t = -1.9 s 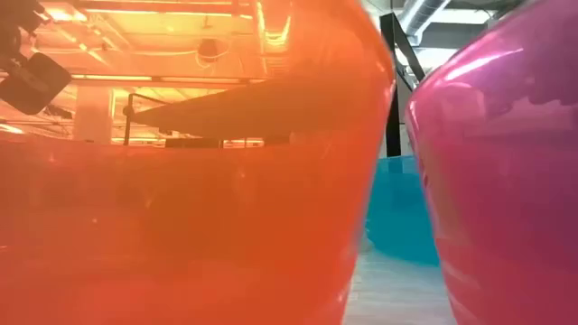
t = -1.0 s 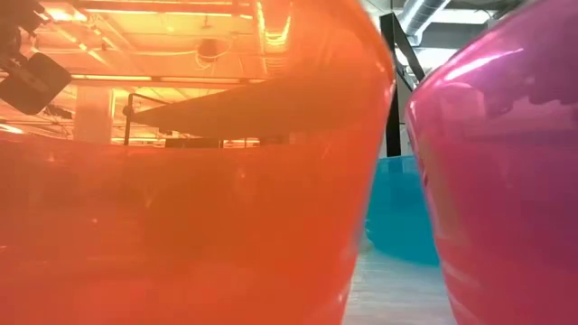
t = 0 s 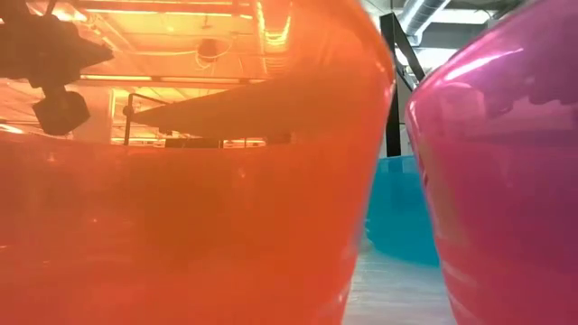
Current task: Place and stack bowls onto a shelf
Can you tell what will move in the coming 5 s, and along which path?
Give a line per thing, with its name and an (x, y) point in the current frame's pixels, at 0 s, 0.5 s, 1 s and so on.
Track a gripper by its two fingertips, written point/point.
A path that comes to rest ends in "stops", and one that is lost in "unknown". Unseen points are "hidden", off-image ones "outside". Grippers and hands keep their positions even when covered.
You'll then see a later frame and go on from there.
left gripper: (114, 56)/(110, 51) (119, 29)/(114, 25) (124, 7)/(117, 5) outside outside outside outside outside outside (163, 92)/(178, 40) (163, 182)/(207, 166)
right gripper: outside outside outside outside outside outside (531, 112)/(536, 110) (532, 134)/(540, 133) (519, 152)/(528, 152) (509, 155)/(518, 155) (507, 155)/(516, 155)

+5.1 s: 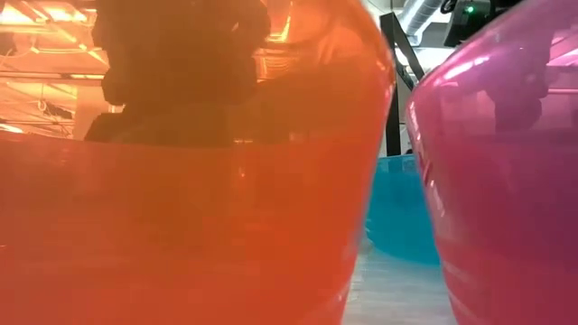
orange translucent bowl: (172, 172) (172, 172) (174, 171) (182, 167) stops
yellow-green translucent bowl: (226, 208) (158, 206) (143, 205) (162, 188) (197, 122) (199, 112) (201, 102) stops
left gripper: (163, 212)/(217, 208) (193, 118)/(217, 84) (154, 165)/(169, 150) (142, 191)/(161, 187) (151, 175)/(173, 171) (163, 146)/(178, 144) (175, 118)/(184, 116) (181, 92)/(193, 89) outside outside (143, 92)/(162, 94)
right gripper: (507, 155)/(516, 155) (506, 155)/(515, 155) (504, 155)/(513, 155) (498, 155)/(507, 155) (494, 155)/(503, 155) (488, 154)/(497, 154) (483, 154)/(492, 154) (479, 153)/(488, 153) stops

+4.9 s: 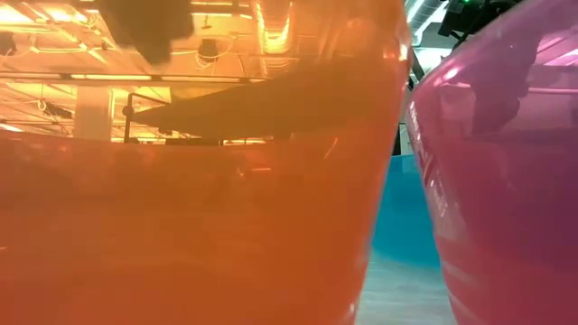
orange translucent bowl: (186, 165) (186, 165) (122, 63) (157, 64) (192, 64) (217, 80) (210, 89) stops
left gripper: (155, 65)/(166, 60) (95, 199)/(144, 230) (99, 77)/(122, 68) (133, 75)/(150, 67) (166, 74)/(178, 66) (188, 88)/(196, 82) (188, 90)/(196, 88) (194, 78)/(210, 73) outside outside (332, 11)/(370, 0)
right gripper: (475, 153)/(484, 153) (478, 153)/(487, 153) (478, 153)/(487, 153) (471, 153)/(480, 153) (465, 152)/(474, 152) (461, 152)/(470, 152) (461, 152)/(470, 152) (470, 152)/(479, 152) (488, 153)/(497, 153) stops

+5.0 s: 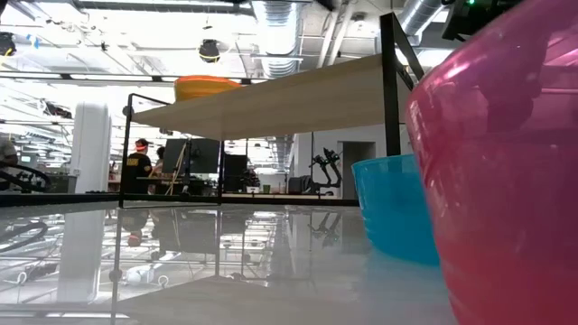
turquoise translucent bowl: (438, 209) (452, 209) (473, 173) (495, 136) (517, 99) hidden hidden (264, 5) (219, 51) (216, 69) (213, 77)
left gripper: (332, 11)/(370, 0) (346, 179)/(417, 144) (370, 161)/(421, 136) (395, 144)/(424, 128) (419, 126)/(427, 119) outside outside outside (187, 47)/(193, 43) (185, 67)/(192, 63) (183, 61)/(190, 58)
right gripper: (492, 153)/(501, 153) (479, 153)/(488, 153) (477, 153)/(487, 153) (476, 152)/(485, 152) (475, 152)/(484, 152) (471, 148)/(479, 148) (464, 141)/(471, 141) (457, 143)/(463, 143) (453, 144)/(460, 144) (453, 144)/(459, 144) (442, 131)/(448, 131)

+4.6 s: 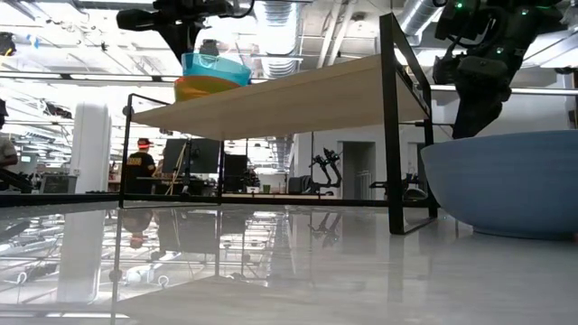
orange translucent bowl: (208, 93) (207, 93) (207, 93) (207, 93) (207, 93) (214, 93) (220, 93) stops
yellow-green translucent bowl: (207, 97) (206, 97) (206, 97) (206, 97) (206, 97) (213, 97) (220, 97) stops
turquoise translucent bowl: (216, 73) (212, 78) (208, 82) (206, 84) (206, 84) (214, 84) (221, 85) (225, 88) stops
left gripper: (185, 70)/(191, 67) (182, 59)/(189, 56) (179, 48)/(187, 45) (197, 38)/(201, 36) (190, 55)/(194, 54) (194, 60)/(198, 58) outside outside outside outside outside
right gripper: (452, 144)/(459, 144) (440, 127)/(446, 128) (427, 110)/(432, 111) (422, 103)/(427, 105) (422, 103)/(427, 105) (422, 103)/(427, 105) (439, 93)/(449, 82) (467, 78)/(484, 44) (511, 67)/(534, 24) (511, 80)/(546, 45) (502, 89)/(535, 60)

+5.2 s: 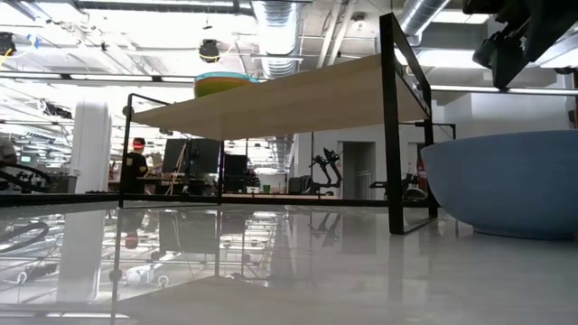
pink translucent bowl: hidden hidden hidden hidden hidden hidden (395, 6) (315, 12) (270, 11) (276, 2) (260, 1)
right gripper: (500, 91)/(527, 62) outside outside outside outside (552, 137)/(557, 127) (476, 22)/(489, 12) (351, 21)/(362, 20) (276, 20)/(285, 24) outside outside

